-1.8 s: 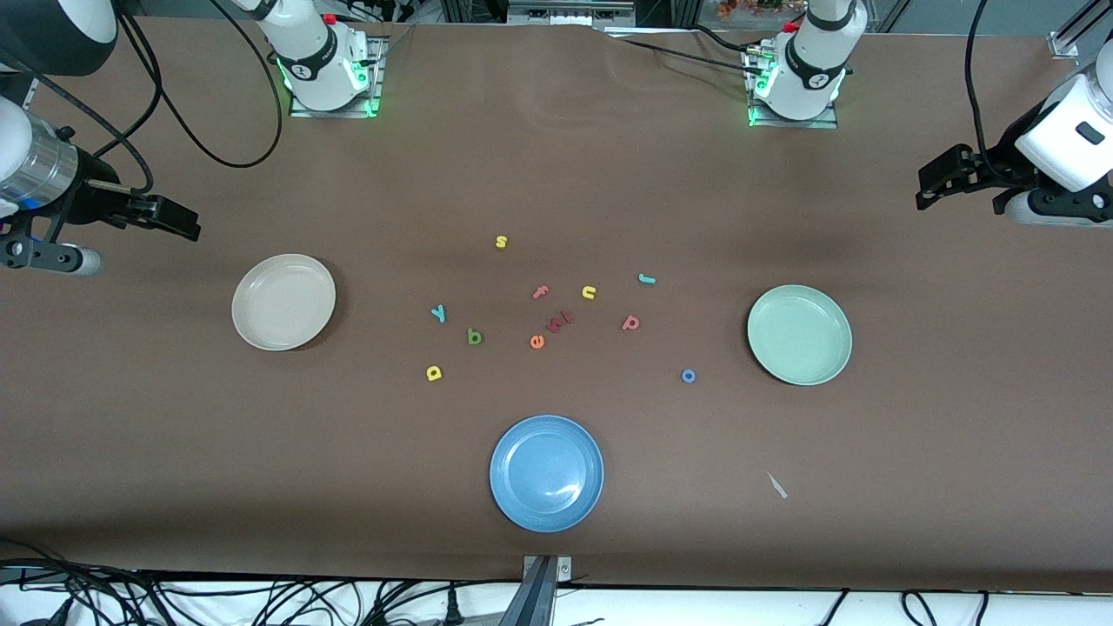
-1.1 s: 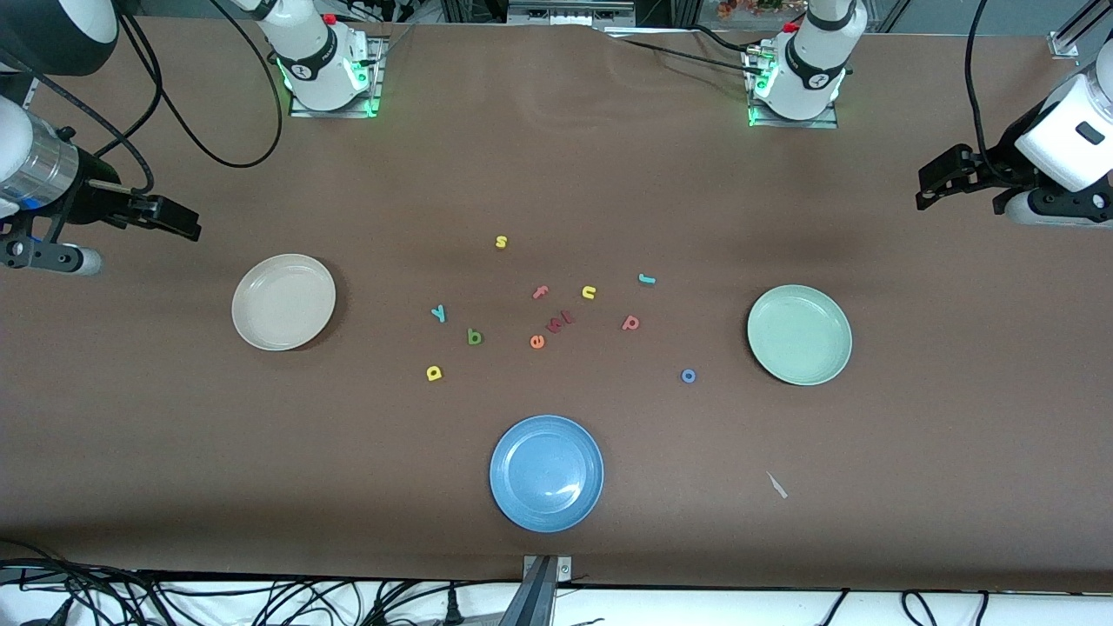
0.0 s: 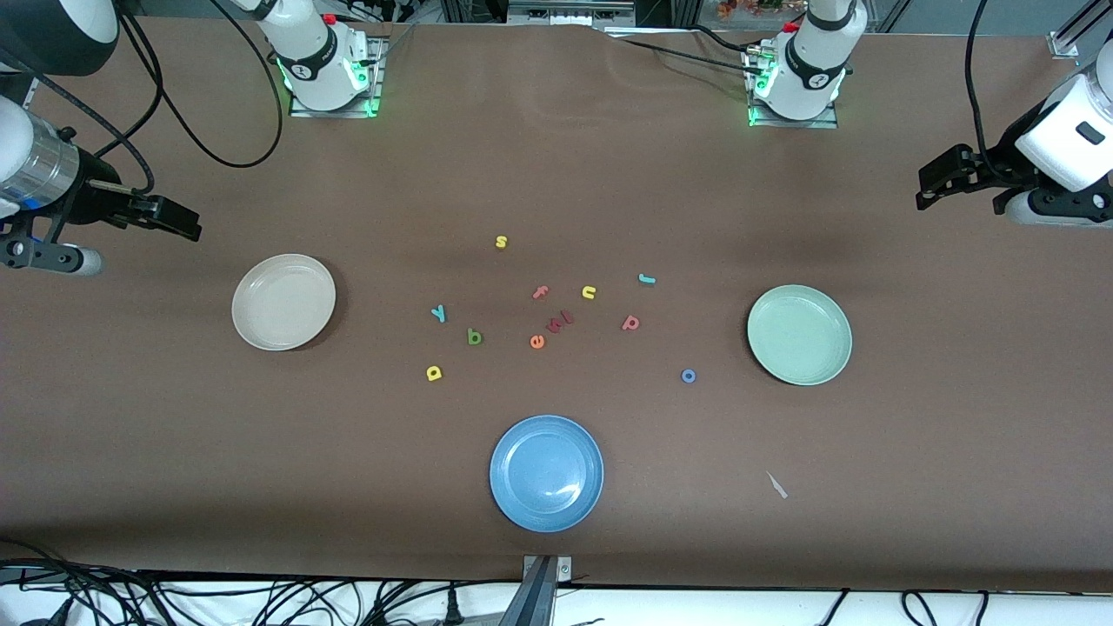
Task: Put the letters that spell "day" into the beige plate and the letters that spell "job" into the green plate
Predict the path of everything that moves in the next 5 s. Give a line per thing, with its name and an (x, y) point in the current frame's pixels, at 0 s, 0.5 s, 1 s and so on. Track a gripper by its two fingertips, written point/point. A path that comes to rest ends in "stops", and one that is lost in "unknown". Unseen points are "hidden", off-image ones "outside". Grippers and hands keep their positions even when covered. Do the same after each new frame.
robot's left gripper: (920, 202)/(991, 206) (920, 202)/(991, 206) (920, 202)/(991, 206) (921, 202)/(991, 206) (920, 199)/(989, 203) (876, 209)/(941, 216) (819, 228)/(879, 239) (759, 306)/(812, 318) (719, 336)/(766, 349) (680, 352)/(725, 367) (676, 361)/(707, 374)
robot's right gripper: (130, 223)/(194, 234) (130, 223)/(195, 234) (130, 223)/(195, 234) (136, 225)/(200, 237) (160, 234)/(220, 244) (221, 261)/(280, 266) (303, 307)/(358, 308) (379, 326)/(427, 323) (415, 318)/(459, 310) (412, 318)/(452, 308) (419, 319)/(447, 311)

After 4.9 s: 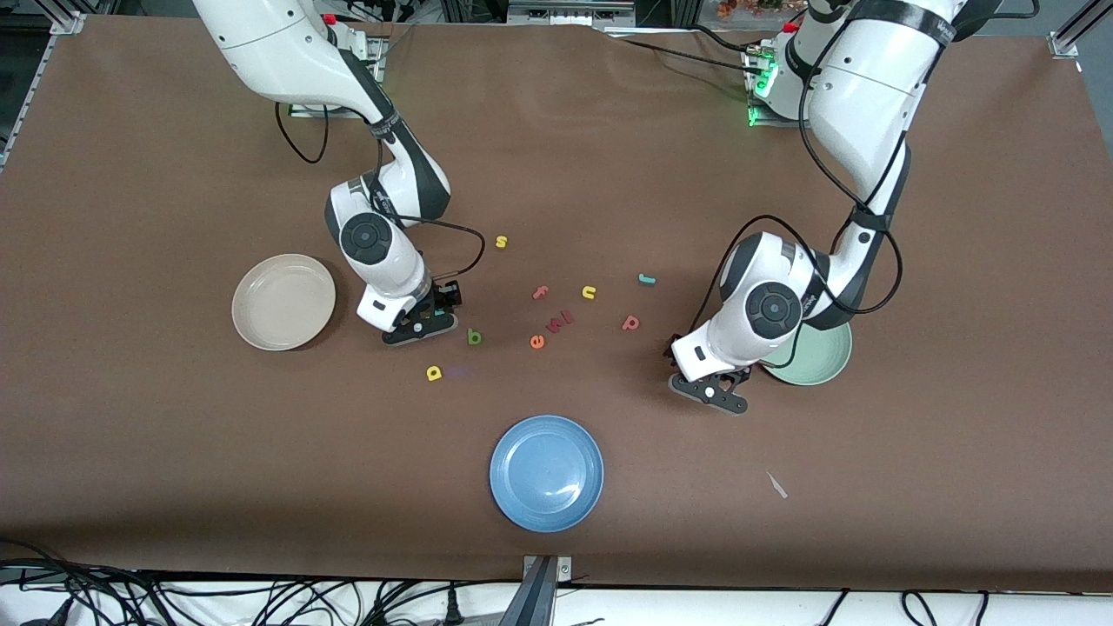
robot's left gripper: (674, 360)/(712, 375) (677, 367)/(703, 379) (683, 373)/(694, 378) (717, 358)/(728, 363) (776, 341)/(788, 344) (768, 336)/(785, 340) (745, 331)/(790, 346) (686, 312)/(730, 333) (617, 302)/(660, 318) (610, 308)/(652, 324) (612, 310)/(649, 325)
robot's right gripper: (417, 319)/(449, 310) (424, 318)/(444, 313) (429, 318)/(440, 315) (410, 324)/(422, 321) (319, 329)/(332, 326) (279, 320)/(296, 318) (321, 317)/(368, 318) (391, 335)/(437, 335) (433, 342)/(477, 347) (457, 338)/(497, 342) (461, 339)/(491, 343)

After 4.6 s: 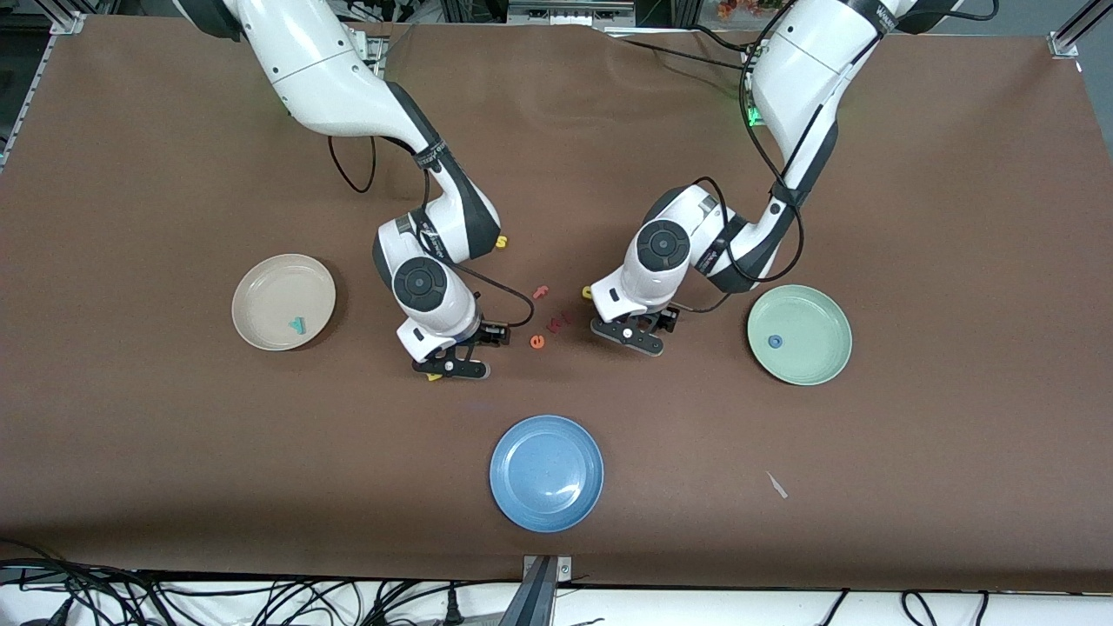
red letter b: (630, 323) hidden hidden hidden hidden hidden hidden hidden hidden (793, 311) (793, 311)
robot's left gripper: (611, 309)/(652, 325) (614, 312)/(648, 325) (627, 319)/(638, 324) (635, 327)/(646, 331) (670, 321)/(683, 324) (744, 330)/(756, 335) (784, 319)/(795, 324) (790, 304)/(810, 311) (761, 296)/(806, 307) (693, 280)/(739, 271) (627, 283)/(661, 255)
robot's right gripper: (459, 338)/(496, 342) (461, 339)/(490, 343) (466, 341)/(479, 342) (411, 338)/(425, 338) (330, 323)/(344, 321) (275, 310)/(290, 306) (304, 324)/(349, 312) (379, 354)/(424, 339) (412, 380)/(454, 363) (417, 381)/(449, 367) (427, 378)/(439, 372)

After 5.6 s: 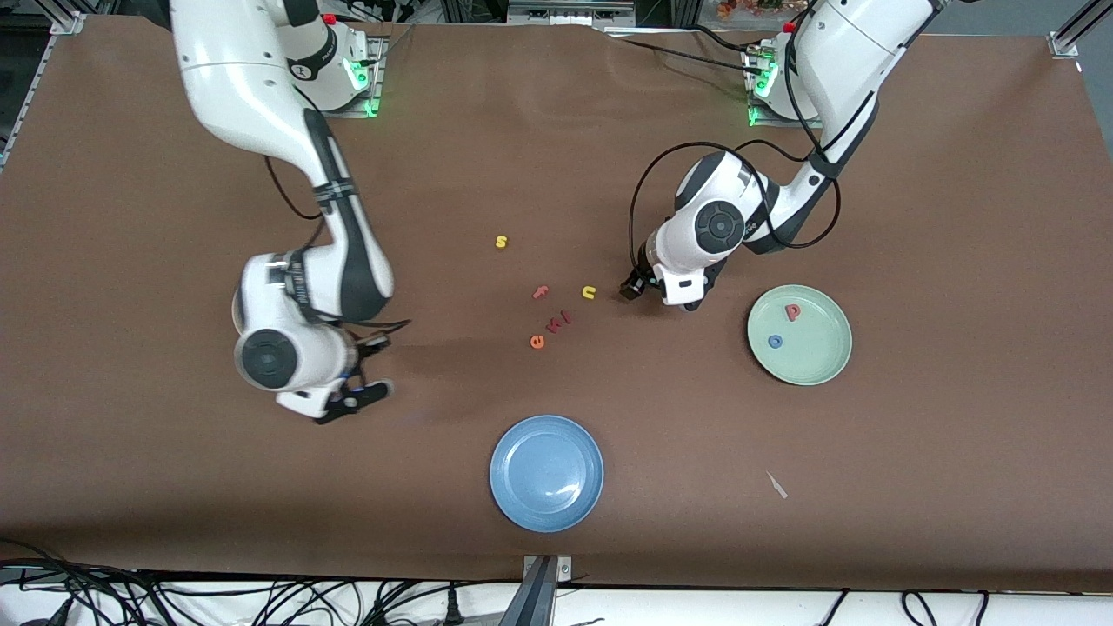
robot's left gripper: (623, 285)/(645, 253) (630, 291)/(640, 270) (635, 289)/(640, 277) (645, 289)/(647, 284) (698, 290)/(702, 286) (769, 311)/(774, 307) (793, 325)/(797, 322) (793, 341)/(806, 331) (805, 342)/(848, 318) (836, 316)/(893, 307) (859, 290)/(924, 296)
robot's right gripper: (363, 355)/(376, 349) (284, 320)/(298, 317) (272, 314)/(309, 307) (283, 311)/(329, 308) (312, 302)/(360, 304) (278, 292)/(328, 293) (193, 233)/(251, 234) (136, 188)/(200, 192) (100, 180)/(165, 188) (100, 190)/(164, 191) (100, 191)/(163, 191)

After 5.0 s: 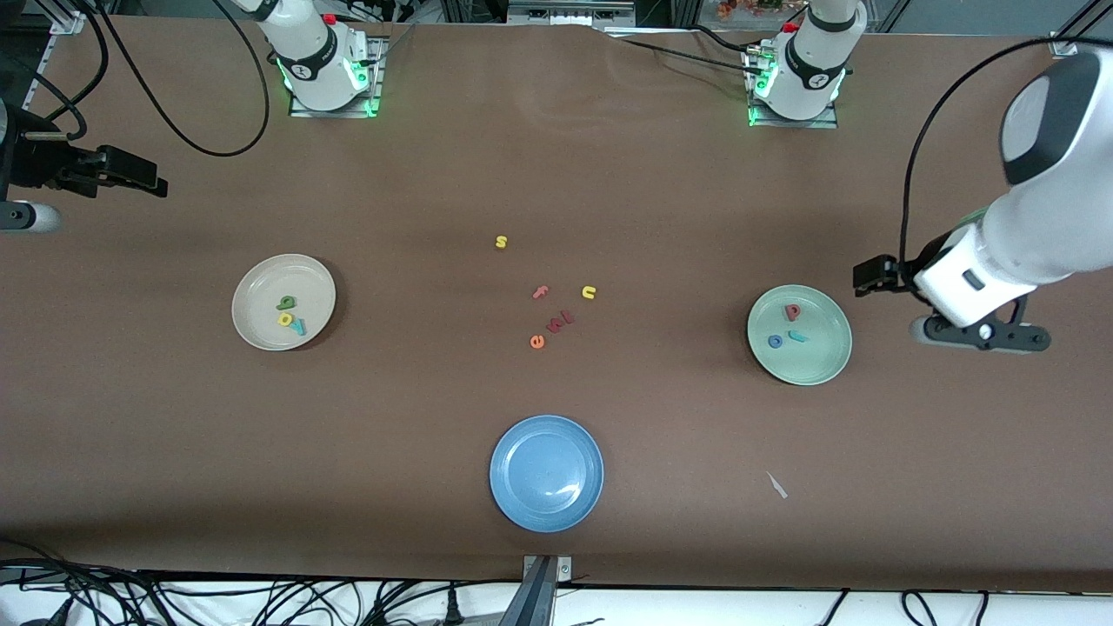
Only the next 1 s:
robot's left gripper: (861, 287)/(926, 294) (895, 252)/(965, 259) (898, 239)/(967, 244)

